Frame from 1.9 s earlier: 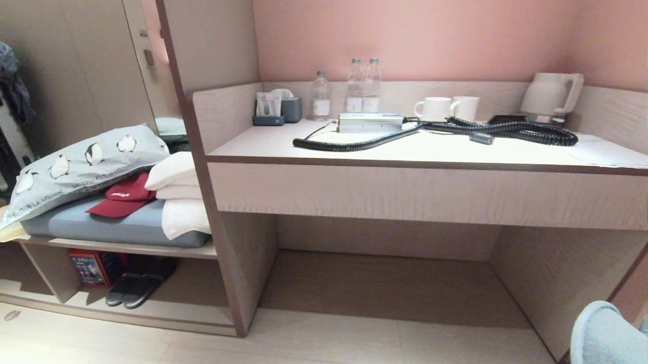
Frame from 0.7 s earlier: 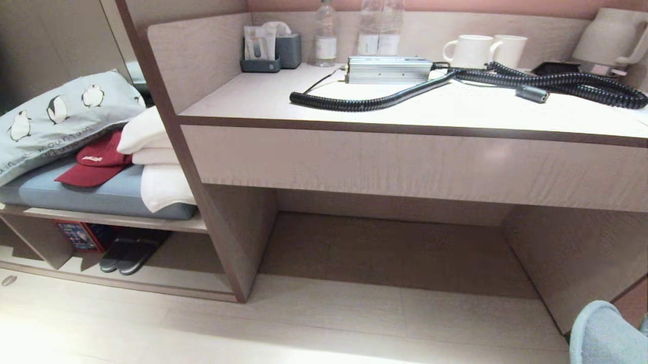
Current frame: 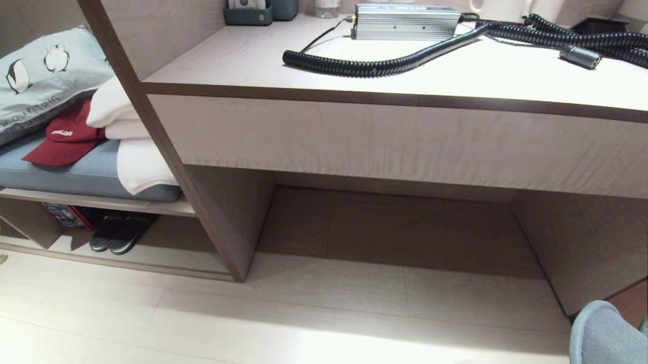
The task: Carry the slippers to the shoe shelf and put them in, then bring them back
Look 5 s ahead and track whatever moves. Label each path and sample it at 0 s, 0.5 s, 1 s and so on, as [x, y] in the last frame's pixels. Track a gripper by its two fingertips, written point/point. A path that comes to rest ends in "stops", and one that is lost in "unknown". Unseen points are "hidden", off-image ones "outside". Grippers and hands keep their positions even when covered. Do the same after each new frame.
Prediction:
grey slipper: [610, 342] [610, 342] [610, 342] [610, 342] [610, 342] [610, 342] [610, 342] [610, 342] [611, 338] [609, 293] [543, 232]
grey slipper: [645, 327] [645, 327] [645, 327] [645, 327] [645, 327] [645, 327] [645, 327] [645, 327] [645, 317] [638, 239] [588, 210]
robot's right gripper: outside outside outside outside outside outside outside outside outside [647, 292]/outside [527, 162]/[529, 161]

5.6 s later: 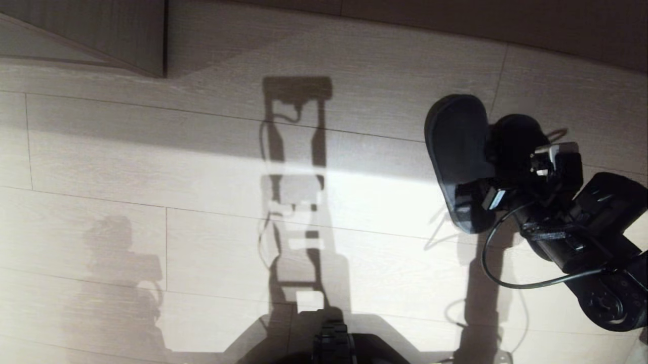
grey slipper: [528, 183] [532, 194] [535, 192] [542, 213] [545, 237] [552, 249] [541, 229] [536, 222] [527, 210] [510, 197] [510, 197]
robot's right gripper: [477, 167]/[510, 164] [473, 190]/[517, 184] [477, 168]/[528, 161] [474, 194]/[526, 187] [486, 228]/[541, 219] [490, 258]/[543, 240] [487, 246]/[531, 217] [493, 240]/[527, 202] [483, 247]/[520, 216] [482, 261]/[524, 237] [497, 255]/[546, 233]

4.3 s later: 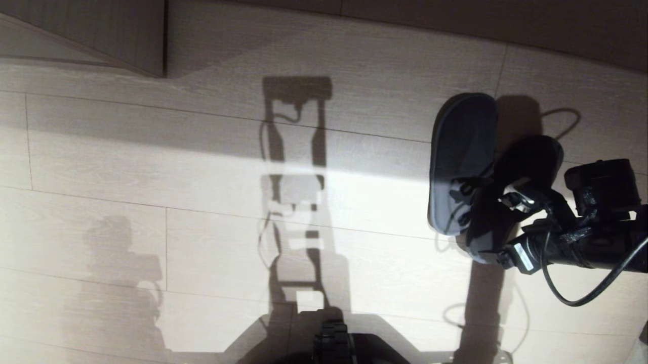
grey slipper: [461, 163] [461, 163] [461, 163] [461, 163] [461, 163] [460, 163] [456, 160] [444, 154] stops
grey slipper: [510, 197] [510, 197] [510, 197] [510, 197] [510, 197] [509, 194] [503, 178] [489, 176] stops
robot's right gripper: [481, 253]/[524, 229] [489, 261]/[534, 237] [513, 217]/[569, 206] [562, 193]/[595, 189] [585, 198]/[587, 198] [535, 193]/[536, 192] [522, 178]/[523, 177] [527, 178]/[529, 177] [578, 174]/[579, 174] outside outside

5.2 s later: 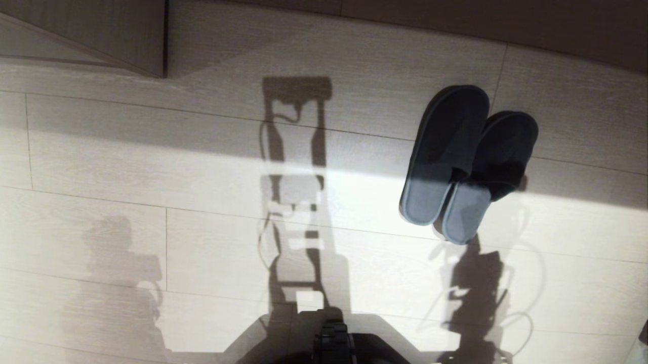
grey slipper: [444, 154] [444, 154] [444, 154] [435, 162] [422, 176] [411, 191] [403, 205] [397, 219] [391, 232] [388, 246] [385, 260]
grey slipper: [489, 176] [489, 176] [489, 176] [477, 182] [461, 195] [447, 208] [437, 220] [428, 233] [422, 246] [417, 259] [414, 273]

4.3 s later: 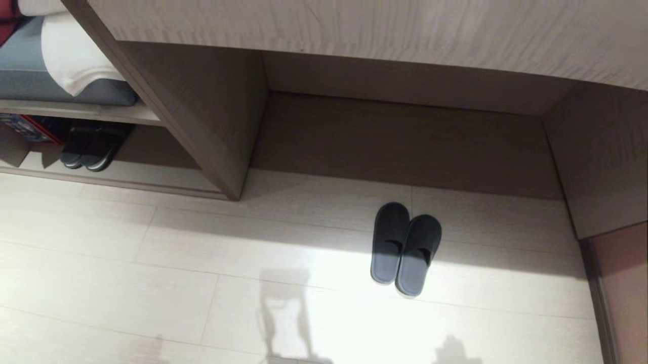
grey slipper: [389, 242] [386, 256] [384, 270] [382, 284] [380, 300] [379, 315] [384, 324] [395, 326] [406, 328] [418, 324] [431, 317]
grey slipper: [418, 255] [415, 268] [412, 282] [409, 295] [408, 310] [407, 326] [412, 334] [423, 336] [433, 338] [445, 333] [458, 324]

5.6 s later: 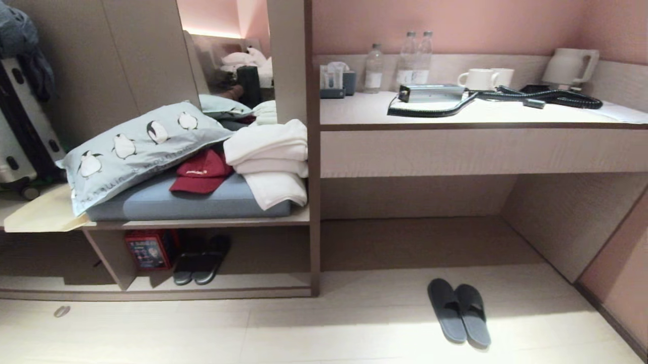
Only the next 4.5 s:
grey slipper: [447, 309] [454, 302] [472, 301] [476, 293] [468, 278] [458, 262] [450, 248] [443, 237] [437, 226] [432, 217]
grey slipper: [473, 314] [480, 306] [498, 305] [500, 296] [491, 281] [480, 265] [470, 252] [463, 240] [455, 229] [450, 219]

